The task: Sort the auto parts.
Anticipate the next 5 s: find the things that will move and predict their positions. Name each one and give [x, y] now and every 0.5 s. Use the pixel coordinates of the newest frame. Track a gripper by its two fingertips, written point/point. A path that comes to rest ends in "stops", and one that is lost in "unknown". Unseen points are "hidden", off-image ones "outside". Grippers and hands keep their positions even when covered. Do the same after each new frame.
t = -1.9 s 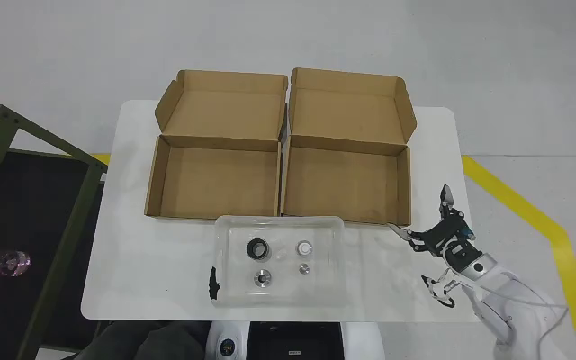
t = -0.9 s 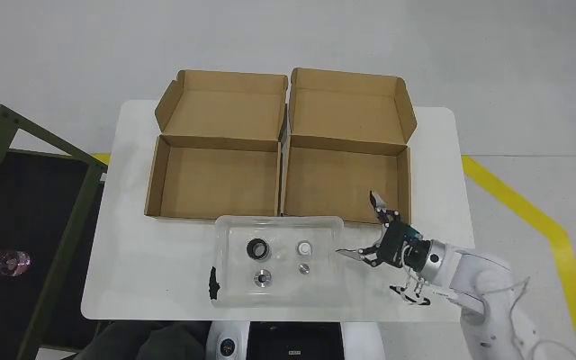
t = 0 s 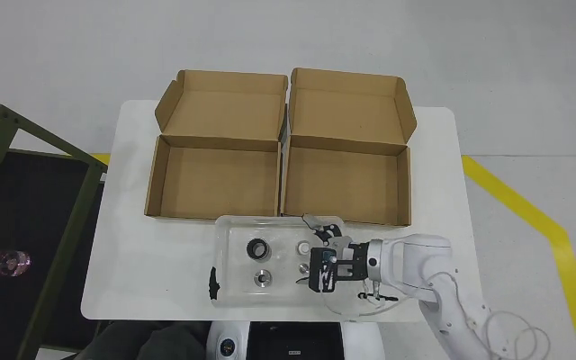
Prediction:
small white bottle: [304, 248] [304, 248] [304, 248] [301, 248] [297, 247] [294, 236] [298, 215] [302, 194] [309, 174] [311, 166] [309, 163]
robot's right gripper: [298, 286]/[302, 219] [299, 289]/[301, 226] [297, 273]/[300, 233] [294, 259]/[296, 241] [283, 258]/[285, 237] [275, 248]/[277, 225] [277, 231]/[281, 207] [288, 206]/[293, 183] [299, 182]/[306, 164] [303, 169]/[310, 153] [299, 172]/[308, 150]

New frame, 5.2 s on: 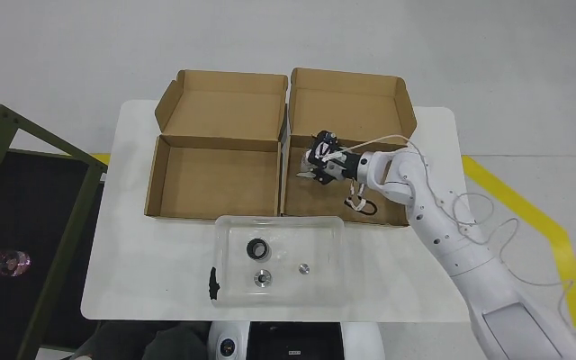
small metal fitting: [304, 268] [304, 268] [304, 268] hidden hidden hidden hidden hidden hidden [284, 249] [291, 226]
robot's right gripper: [297, 178]/[313, 139] [298, 194]/[315, 135] [298, 245]/[304, 177] [303, 282]/[303, 214] [302, 297]/[297, 231] [303, 295]/[297, 233] [306, 290]/[301, 240] [301, 277]/[299, 261] [289, 266]/[289, 261] [278, 254]/[278, 249] [285, 229]/[285, 223]

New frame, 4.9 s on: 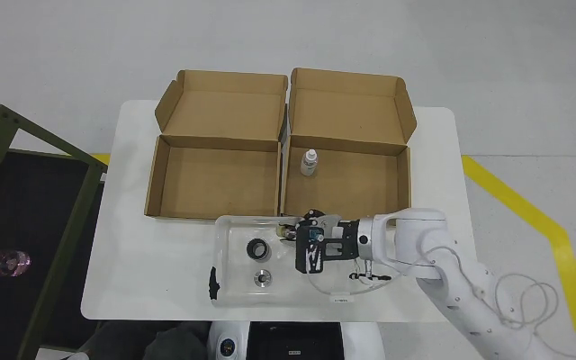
small metal fitting: [286, 231] [310, 203] hidden hidden hidden hidden [327, 175] stops
robot's right gripper: [281, 236]/[281, 230] [301, 207]/[302, 201] [319, 185]/[320, 181] [323, 179]/[324, 175] [321, 181]/[324, 173] [321, 180]/[327, 159] [319, 181]/[328, 154] [289, 225]/[293, 191] [264, 261]/[263, 227] [258, 263]/[257, 229] [253, 275]/[251, 236]

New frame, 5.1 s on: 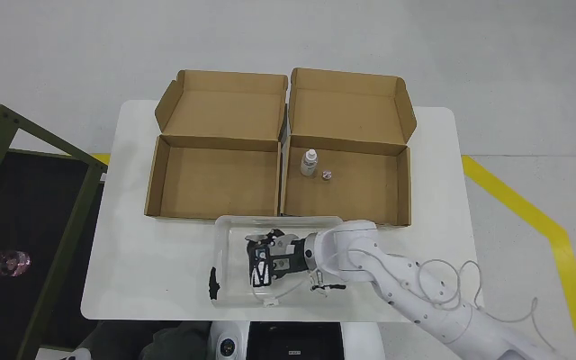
black cylindrical bushing: [258, 249] [258, 249] [258, 249] [258, 249] [257, 249] [251, 249] [243, 243] [238, 225] [241, 194] [245, 175] [247, 166]
robot's right gripper: [253, 275]/[251, 236] [252, 270]/[250, 229] [255, 272]/[253, 231] [257, 271]/[256, 231] [253, 267]/[252, 236] [247, 264]/[246, 238] [239, 260]/[238, 232] [231, 243]/[231, 213] [234, 210]/[237, 181] [238, 189]/[243, 163] [240, 179]/[246, 155]

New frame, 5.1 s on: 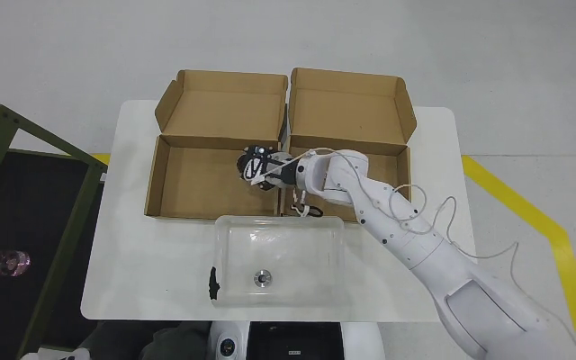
robot's right gripper: [241, 178]/[247, 154] [243, 175]/[250, 153] [245, 178]/[252, 152] [232, 181]/[241, 144] [233, 202]/[239, 161] [233, 247]/[234, 200] [242, 267]/[241, 224] [252, 282]/[249, 242] [259, 294]/[253, 256] [259, 298]/[253, 263] [257, 292]/[253, 266]

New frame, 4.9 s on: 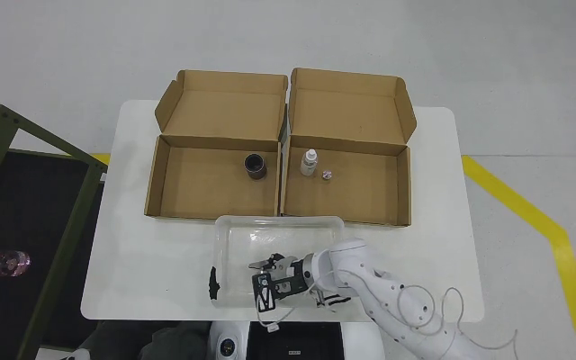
round silver metal adapter: [263, 278] [256, 276] [247, 267] [242, 254] [241, 239] [242, 225] [242, 211] [242, 197] [241, 192] hidden hidden
robot's right gripper: [257, 294]/[253, 265] [252, 287]/[249, 267] [239, 277]/[237, 256] [233, 266]/[232, 244] [233, 251]/[233, 228] [233, 238]/[234, 215] [231, 222]/[234, 200] [233, 207]/[236, 186] [234, 201]/[236, 182] stops

